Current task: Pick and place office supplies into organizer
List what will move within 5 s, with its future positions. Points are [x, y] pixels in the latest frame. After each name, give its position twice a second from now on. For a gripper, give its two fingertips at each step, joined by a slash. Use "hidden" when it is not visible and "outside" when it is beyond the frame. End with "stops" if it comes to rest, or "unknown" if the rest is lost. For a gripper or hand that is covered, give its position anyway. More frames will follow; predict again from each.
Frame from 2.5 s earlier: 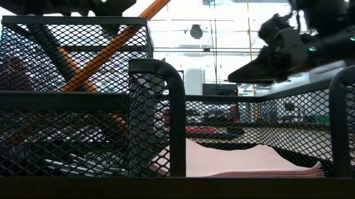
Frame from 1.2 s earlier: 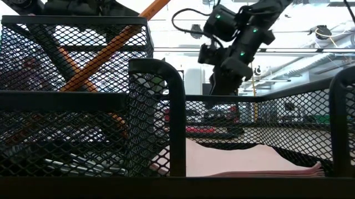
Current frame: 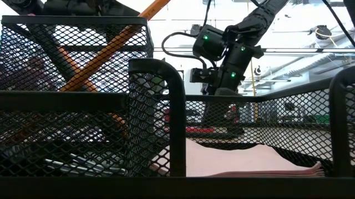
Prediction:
robot's left gripper: [143, 28]/[141, 15] [142, 33]/[140, 20] [142, 33]/[140, 20] [142, 33]/[140, 20] [142, 33]/[140, 21] [143, 33]/[140, 21] [142, 31]/[139, 18] [142, 30]/[139, 17] [142, 28]/[139, 16] [141, 30]/[138, 17] [124, 13]/[119, 0]
robot's right gripper: [206, 125]/[206, 125] [202, 120]/[202, 120] [202, 119]/[202, 119] [205, 122]/[203, 120] [206, 122]/[207, 120] [203, 100]/[208, 103] [210, 105]/[216, 108] [208, 104]/[213, 107] [210, 111]/[216, 113] [208, 110]/[216, 110] [210, 119]/[218, 119]

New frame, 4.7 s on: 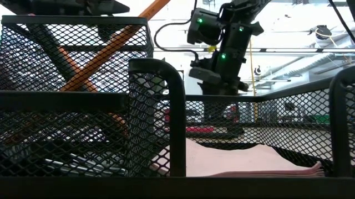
red-handled scissors: [185, 129] [185, 129] [187, 130] [188, 130] [185, 128] [181, 104] [171, 69] [158, 29] [147, 11] [137, 8] [131, 10]
robot's left gripper: [133, 22]/[129, 10] [124, 15]/[119, 3] [123, 11]/outside [123, 11]/outside [123, 12]/outside [123, 12]/outside [123, 14]/outside [123, 21]/[121, 7] [122, 28]/[121, 15] [119, 37]/[119, 24] [119, 36]/[118, 23]
robot's right gripper: [209, 114]/[218, 114] [206, 119]/[215, 119] [210, 127]/[219, 128] [214, 132]/[217, 132] [208, 130]/[209, 130] [205, 107]/[206, 107] [192, 64]/[192, 63] [180, 24]/[180, 22] outside outside outside

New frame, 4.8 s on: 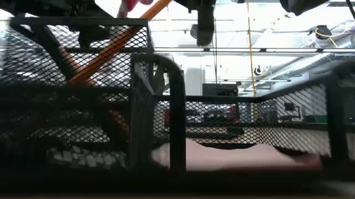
red-handled scissors: [131, 7] [132, 16] [133, 29] [134, 15] [127, 41] [79, 55] stops
robot's left gripper: [119, 36]/[119, 23] [119, 36]/[119, 23] [119, 36]/[118, 23] [118, 38]/[118, 25] [118, 38]/[118, 25] [118, 38]/[118, 25] [120, 44]/[120, 32] [131, 54]/[132, 43] [138, 55]/[140, 42] [130, 76]/[130, 70] [136, 70]/[134, 65]
robot's right gripper: outside outside [141, 0]/outside outside [148, 6]/outside [158, 7]/outside [191, 50]/[198, 39] [228, 61]/[231, 69] [245, 84]/[249, 90] [258, 73]/[257, 81] [269, 50]/[259, 62]

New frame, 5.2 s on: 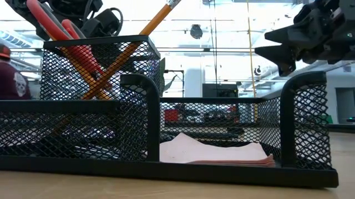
robot's left gripper: [136, 70]/[134, 65] [133, 74]/[129, 72] [133, 101]/[128, 101] [138, 105]/[133, 103] [144, 117]/[137, 115] [141, 120]/[135, 119] [143, 130]/[136, 130] [144, 131]/[139, 131] [145, 130]/[141, 130] [152, 116]/[149, 113] [156, 77]/[153, 72]

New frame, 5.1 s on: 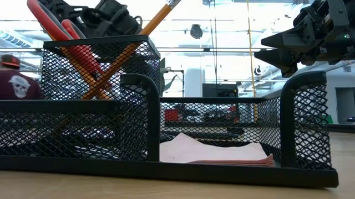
black binder clip: [151, 80] [154, 62] [152, 34] [150, 7] [149, 6] [148, 6] [147, 4] stops
robot's left gripper: [156, 74]/[151, 69] [160, 57]/[154, 51] [161, 40]/[154, 30] [156, 9]/outside [155, 6]/outside [156, 8]/outside [154, 5]/outside stops
robot's right gripper: [265, 51]/[259, 62] [265, 51]/[259, 62] [265, 51]/[259, 62] [265, 52]/[259, 62] [265, 52]/[259, 62] [264, 16]/[257, 36] outside outside outside outside outside

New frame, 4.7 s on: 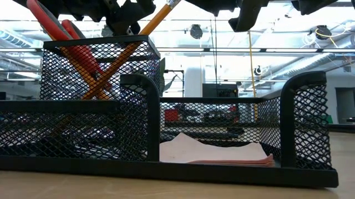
black binder clip: [146, 3] [146, 3] [148, 4] [151, 1] hidden hidden hidden hidden hidden hidden [65, 40]
robot's left gripper: [154, 8]/outside [153, 7]/outside [154, 7]/outside [156, 15]/outside [150, 26]/outside [137, 29]/[133, 10] [134, 35]/[133, 19] [133, 35]/[132, 21] [126, 33]/[125, 19] [125, 31]/[124, 16] [125, 30]/[121, 13]
robot's right gripper: outside outside outside outside outside outside outside outside outside outside [91, 9]/[91, 9]

